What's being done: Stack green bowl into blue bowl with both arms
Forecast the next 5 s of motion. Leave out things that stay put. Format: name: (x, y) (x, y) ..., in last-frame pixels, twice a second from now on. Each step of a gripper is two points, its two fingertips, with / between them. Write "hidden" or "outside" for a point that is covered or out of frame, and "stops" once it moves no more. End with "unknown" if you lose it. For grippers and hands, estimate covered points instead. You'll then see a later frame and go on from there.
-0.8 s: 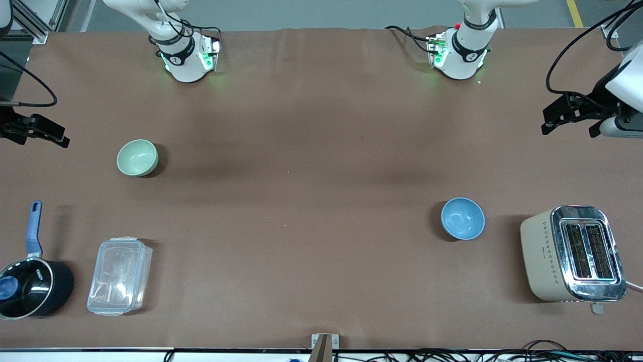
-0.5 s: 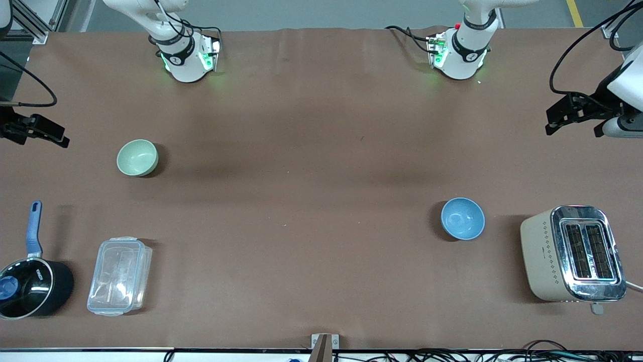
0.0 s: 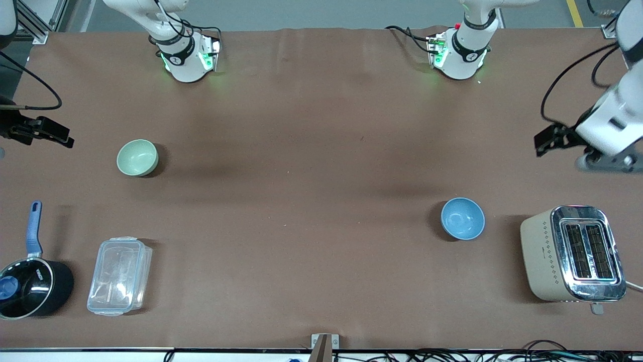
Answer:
green bowl: (138, 158) (138, 158) (138, 158) (138, 158) (138, 158) (138, 158) (139, 157) (129, 156) (117, 161) (136, 170) (189, 177)
blue bowl: (463, 218) (463, 218) (463, 218) (463, 218) (458, 222) (412, 217) (361, 205) (318, 188) (306, 186) stops
robot's left gripper: (539, 154)/(582, 156) (489, 207)/(522, 210) (478, 211)/(502, 211) (474, 215)/(487, 215) (476, 222)/(477, 222) (442, 223)/(443, 222) (373, 199)/(374, 199) (332, 183)/(333, 183) (322, 182)/(323, 181) (321, 195)/(341, 190) (421, 216)/(455, 208)
robot's right gripper: (33, 142)/(71, 144) (50, 146)/(83, 148) (76, 142)/(102, 146) (88, 145)/(111, 150) (100, 147)/(121, 153) (117, 148)/(135, 153) (126, 151)/(130, 152) (123, 150)/(124, 151) (80, 159)/(81, 159) (98, 172)/(99, 172) (171, 176)/(172, 176)

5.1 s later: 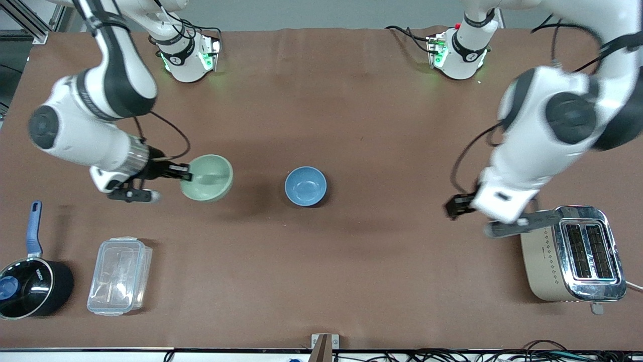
green bowl: (207, 178) (271, 190) (292, 191) (296, 188) (300, 186) stops
robot's left gripper: (457, 215)/(493, 208) (529, 179)/(575, 175) (547, 135)/(594, 133) (548, 128)/(594, 125) stops
robot's right gripper: (191, 178)/(192, 178) (255, 186)/(256, 186) (277, 185)/(278, 186) (289, 179)/(290, 179) (290, 175)/(292, 176) (290, 175)/(291, 175) (287, 175)/(292, 177) (258, 178)/(281, 187) (161, 185)/(190, 193) (63, 155)/(100, 159) outside/(29, 123)

